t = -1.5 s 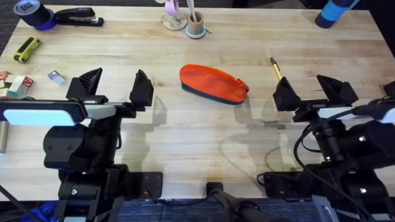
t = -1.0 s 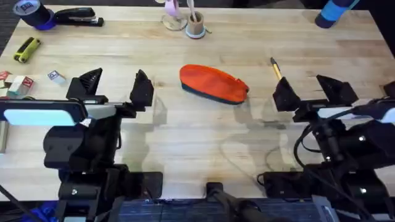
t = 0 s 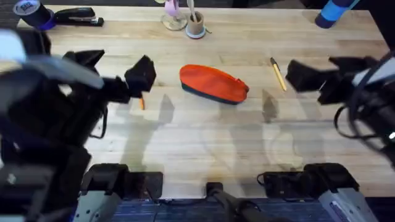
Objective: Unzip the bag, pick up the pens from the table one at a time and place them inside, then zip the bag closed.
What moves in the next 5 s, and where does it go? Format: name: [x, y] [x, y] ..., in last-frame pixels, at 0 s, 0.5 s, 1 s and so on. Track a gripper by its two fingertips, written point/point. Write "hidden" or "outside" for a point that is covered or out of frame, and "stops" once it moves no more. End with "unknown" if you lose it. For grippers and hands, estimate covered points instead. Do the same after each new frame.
robot's left gripper: [104, 51]/[143, 55] [118, 30]/[154, 33] [139, 29]/[168, 48] [147, 22]/[169, 56] [150, 23]/[169, 59] [162, 35]/[175, 64] [170, 49]/[180, 74] [177, 55]/[184, 77] [190, 58]/[195, 82] [192, 71]/[193, 71] [192, 70]/[193, 71]
robot's right gripper: [294, 59]/[331, 56] [295, 35]/[331, 36] [295, 35]/[330, 36] [294, 36]/[330, 36] [294, 36]/[330, 36] [294, 36]/[330, 36] [294, 36]/[330, 36] [294, 36]/[330, 36] [294, 36]/[330, 36] [293, 36]/[328, 36] [266, 59]/[289, 56]

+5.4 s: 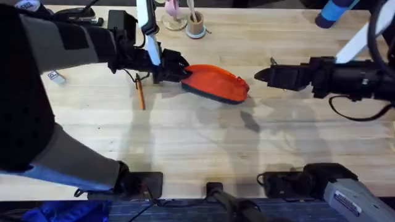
robot's right gripper: [257, 72]/[275, 71] [248, 82]/[266, 78] [240, 94]/[263, 80] [237, 90]/[260, 77] [224, 84]/[245, 72] [226, 82]/[239, 74] [232, 78]/[238, 75] [234, 74]/[234, 74] [237, 67]/[237, 67] [220, 68]/[220, 68] [187, 56]/[187, 56]

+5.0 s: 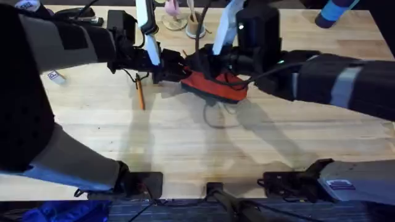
robot's left gripper: [192, 70]/[192, 70] [192, 70]/[192, 71] [192, 70]/[192, 70] [191, 65]/[193, 75] [188, 61]/[193, 83] [165, 62]/[176, 94] [160, 62]/[173, 97] stops
robot's right gripper: [187, 56]/[187, 56] [182, 57]/[182, 57] [184, 64]/[209, 49] [202, 57]/[230, 37] [202, 57]/[230, 38] [209, 66]/[236, 47] [212, 71]/[238, 51] [226, 60]/[226, 60] [222, 67]/[222, 67] [216, 71]/[216, 71] [213, 78]/[213, 78]

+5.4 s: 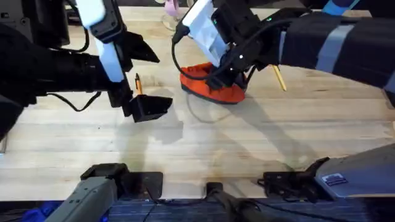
yellow pen: [278, 75] [278, 75] [278, 75] [278, 75] [278, 75] [278, 75] [278, 75] [278, 75] [280, 72] [283, 69] [286, 65]
robot's right gripper: [212, 80]/[216, 74] [207, 88]/[222, 66] [223, 64]/[247, 41] [263, 49]/[294, 36] [283, 44]/[317, 37] [278, 58]/[308, 53] [271, 69]/[296, 67] [269, 70]/[293, 69] [280, 74]/[286, 73] [283, 73]/[283, 73] [284, 69]/[284, 69]

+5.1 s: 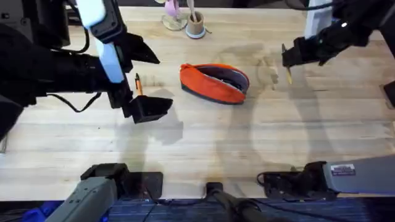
yellow pen: [287, 64] [265, 67] [243, 70] [233, 73] [225, 76] [220, 79] [221, 81] [221, 83] stops
robot's left gripper: [160, 63]/[173, 98] [160, 63]/[173, 98] [160, 63]/[173, 98] [160, 63]/[173, 98] [160, 64]/[173, 98] [160, 64]/[173, 98] [160, 63]/[173, 98] [148, 52]/[169, 79] [106, 59]/[141, 63] [120, 76]/[149, 77] [125, 89]/[151, 85]
robot's right gripper: [286, 63]/[286, 63] [268, 55]/[269, 55] [241, 70]/[241, 70] [229, 74]/[229, 74] [225, 82]/[225, 82] [219, 79]/[219, 77] [217, 91]/[222, 66] [219, 79]/[229, 49] [223, 63]/[244, 33] [224, 58]/[248, 31] [224, 58]/[248, 31]

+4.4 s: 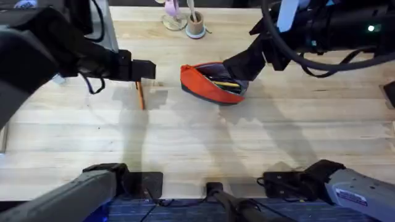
orange pen: [140, 91] [140, 91] [139, 91] [138, 92] [137, 92] [135, 92] [140, 82] [167, 44] [188, 53] [210, 62] [220, 73]
robot's left gripper: [117, 73]/[147, 74] [124, 89]/[151, 85] [125, 93]/[151, 88] [125, 93]/[146, 89] [131, 91]/[139, 90] [135, 90]/[135, 90] [134, 88]/[135, 88] [191, 29]/[191, 29] [228, 33]/[228, 33] [226, 60]/[226, 60] [218, 74]/[218, 74]
robot's right gripper: [224, 58]/[248, 31] [224, 58]/[248, 31] [224, 58]/[248, 31] [223, 56]/[248, 29] [223, 56]/[248, 29] [223, 56]/[248, 29] [230, 61]/[256, 32] [260, 97]/[289, 72] [261, 101]/[290, 76] [264, 96]/[295, 71] [266, 90]/[299, 66]

